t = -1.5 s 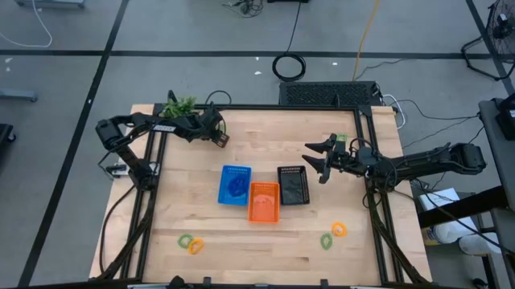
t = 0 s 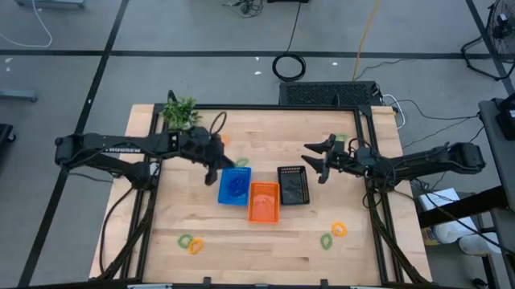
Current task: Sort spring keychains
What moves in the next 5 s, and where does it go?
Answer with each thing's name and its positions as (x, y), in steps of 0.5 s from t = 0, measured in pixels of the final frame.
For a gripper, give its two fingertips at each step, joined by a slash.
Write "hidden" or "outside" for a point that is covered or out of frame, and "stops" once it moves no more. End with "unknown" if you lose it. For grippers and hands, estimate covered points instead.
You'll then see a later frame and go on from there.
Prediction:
green spring keychain: (241, 163) (242, 167) (243, 171) (243, 173) (243, 174) (242, 174) (243, 176) (245, 181) (254, 183) (269, 180) (283, 177)
robot's left gripper: (234, 166)/(234, 167) (237, 174)/(237, 175) (237, 178)/(237, 179) (237, 177)/(237, 178) (237, 177)/(237, 178) (237, 177)/(237, 178) (237, 176)/(237, 178) (240, 173)/(239, 178) (242, 168)/(239, 180) (242, 163)/(240, 177) (242, 163)/(240, 176)
robot's right gripper: (301, 154)/(304, 145) (274, 162)/(277, 151) (249, 175)/(251, 162) (247, 178)/(248, 165) (246, 175)/(247, 169) (246, 175)/(246, 174) (247, 175)/(247, 175) (251, 181)/(251, 181) (252, 180)/(252, 180) (272, 179)/(272, 179) (290, 174)/(290, 174)

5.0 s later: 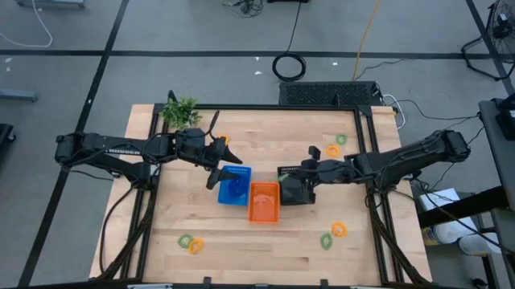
green spring keychain: (283, 177) (286, 176) (289, 175) (292, 174) (293, 175) (294, 176) (294, 176) (294, 176) (295, 182) stops

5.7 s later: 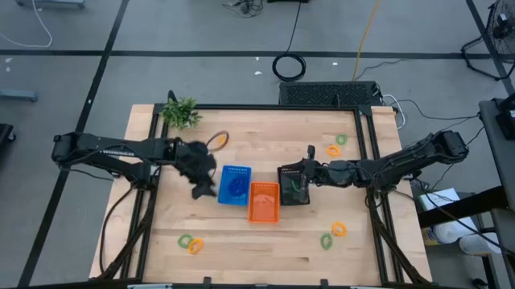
green spring keychain: (185, 241) (185, 241) (185, 241) (185, 241) (186, 237) hidden hidden hidden (228, 197) (242, 187) (260, 167)
robot's left gripper: (214, 187)/(215, 197) (190, 203)/(192, 216) (190, 222)/(187, 236) (188, 224)/(186, 238) (185, 220)/(185, 230) (194, 210)/(195, 213) (195, 213)/(195, 213) (211, 207)/(211, 208) (229, 194)/(229, 194) (244, 182)/(244, 183) (266, 162)/(266, 163)
robot's right gripper: (282, 172)/(283, 167) (281, 168)/(283, 163) (281, 168)/(283, 163) (281, 168)/(283, 163) (281, 168)/(283, 163) (281, 168)/(283, 163) (281, 168)/(283, 163) (281, 168)/(283, 163) (281, 168)/(283, 163) (278, 168)/(279, 163) (271, 176)/(272, 165)

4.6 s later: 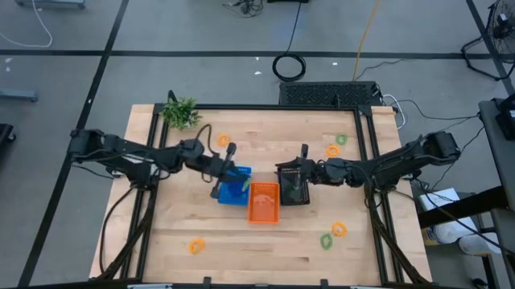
green spring keychain: (245, 185) (263, 162) (264, 163) (265, 165) (265, 166) (265, 166) (266, 165) (266, 166) (266, 165) (279, 171) (291, 180)
robot's left gripper: (250, 180)/(250, 180) (266, 158)/(266, 159) (268, 159)/(268, 159) (268, 160)/(268, 161) (268, 161)/(268, 161) (268, 162)/(268, 162) (268, 157)/(268, 162) (267, 153)/(268, 167) (254, 150)/(253, 168) (242, 147)/(243, 165) (240, 145)/(242, 162)
robot's right gripper: (275, 170)/(276, 165) (271, 177)/(272, 165) (269, 173)/(271, 162) (263, 175)/(264, 164) (263, 175)/(264, 166) (264, 171)/(264, 169) (264, 170)/(264, 170) (264, 170)/(264, 170) (264, 170)/(264, 170) (277, 174)/(277, 174) (293, 185)/(293, 185)

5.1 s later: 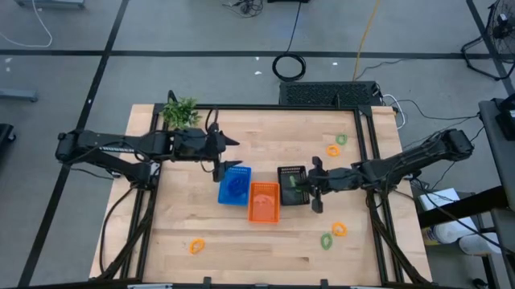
green spring keychain: (293, 181) (294, 182) (295, 183) (295, 183) (294, 185) (289, 193) stops
robot's left gripper: (239, 143)/(242, 160) (237, 141)/(241, 158) (235, 145)/(235, 163) (216, 135)/(218, 151) stops
robot's right gripper: (294, 186)/(294, 186) (296, 187)/(296, 187) (297, 187)/(297, 187) (297, 187)/(297, 187) (297, 187)/(297, 187) (296, 190)/(297, 184) (296, 173)/(299, 168) (334, 142)/(340, 140) (333, 138)/(338, 137) (330, 142)/(336, 140) (332, 138)/(337, 136)

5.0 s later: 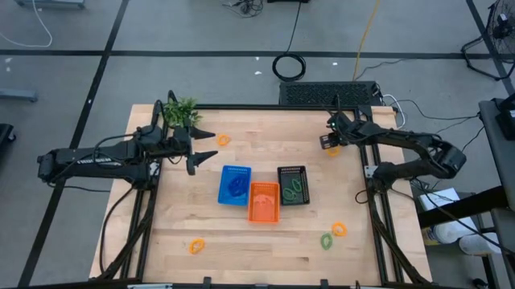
green spring keychain: hidden hidden hidden hidden hidden hidden hidden hidden (306, 125) (295, 127) (284, 139)
robot's right gripper: (332, 138)/(337, 136) (337, 142)/(342, 140) (337, 143)/(342, 142) (338, 144)/(339, 144) (338, 144)/(339, 144) (336, 141)/(336, 141) (329, 134)/(329, 134) (325, 133)/(326, 133) (313, 128)/(313, 128) (294, 127)/(294, 127) (285, 140)/(285, 140)

